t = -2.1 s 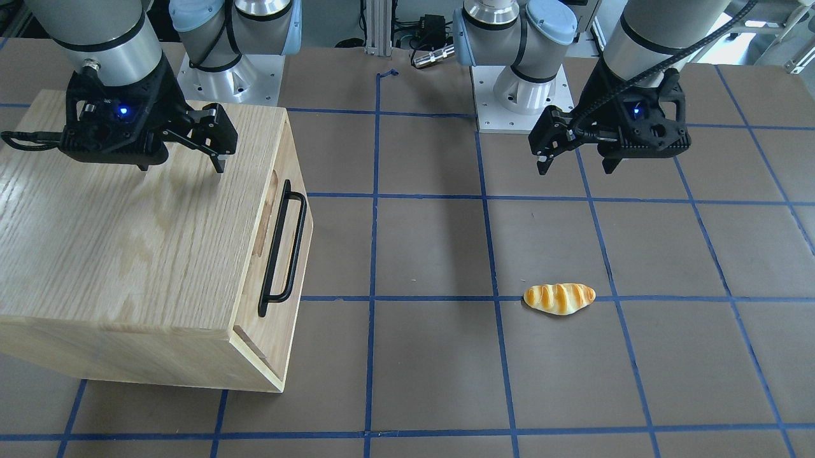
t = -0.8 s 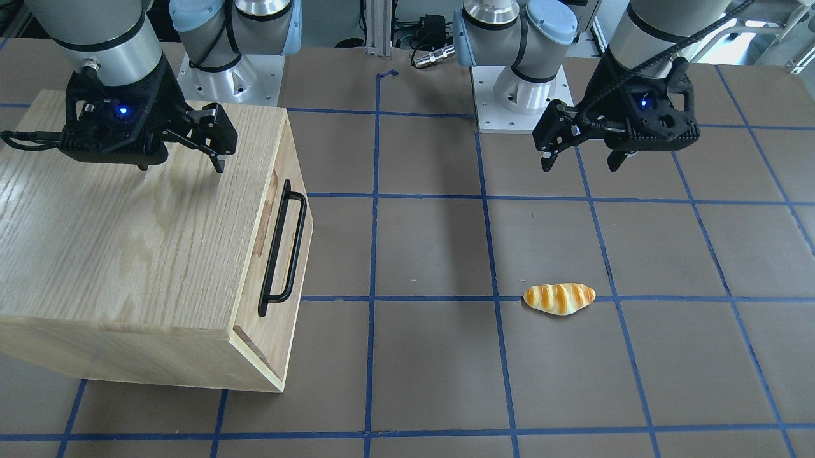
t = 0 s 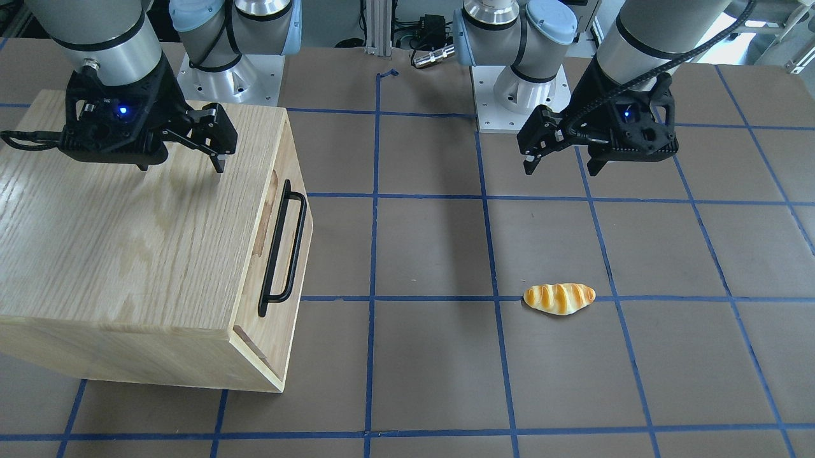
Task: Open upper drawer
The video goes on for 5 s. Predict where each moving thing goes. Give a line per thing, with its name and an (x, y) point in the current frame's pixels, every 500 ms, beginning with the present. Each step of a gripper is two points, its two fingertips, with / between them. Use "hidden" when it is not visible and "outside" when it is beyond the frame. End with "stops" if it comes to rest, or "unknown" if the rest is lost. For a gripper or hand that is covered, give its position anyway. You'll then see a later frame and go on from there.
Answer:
robot's left gripper: (588, 170)/(530, 169) (533, 200)/(472, 198) (451, 225)/(392, 220) (405, 245)/(345, 239) (375, 252)/(316, 247) (358, 252)/(299, 247) (353, 251)/(294, 245) (352, 254)/(294, 248) (350, 257)/(293, 251) (351, 259)/(292, 252) (356, 261)/(297, 255)

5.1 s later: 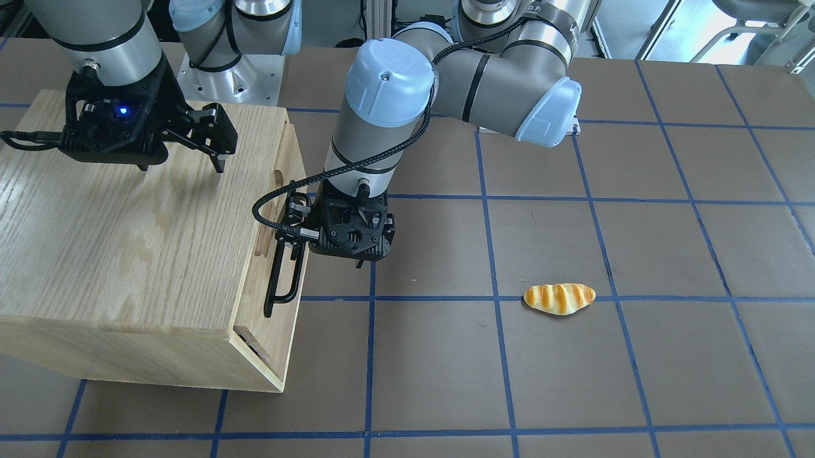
wooden upper drawer with black handle: (191, 244) (201, 244) (211, 244) (222, 244) (235, 244) (247, 245) (260, 245) (269, 246) (278, 246) (286, 247) (292, 247)
robot's left gripper: (357, 262)/(298, 255) (363, 267)/(305, 261) (376, 274)/(317, 270) (384, 276)/(325, 272) (398, 274)/(339, 271) (413, 277)/(355, 273) (426, 280)/(367, 276) (435, 283)/(375, 279) (443, 285)/(383, 280) (454, 289)/(394, 282) (457, 291)/(397, 282)

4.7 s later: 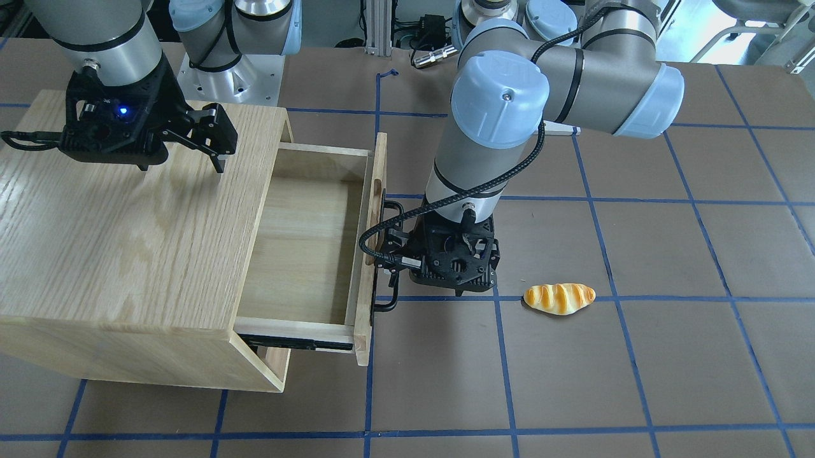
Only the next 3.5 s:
robot's left gripper: (456, 289)/(396, 282) (460, 292)/(399, 283) (467, 295)/(406, 285) (471, 295)/(410, 286) (474, 277)/(413, 268) (527, 238)/(462, 234) (621, 218)/(554, 222) (624, 200)/(560, 205)

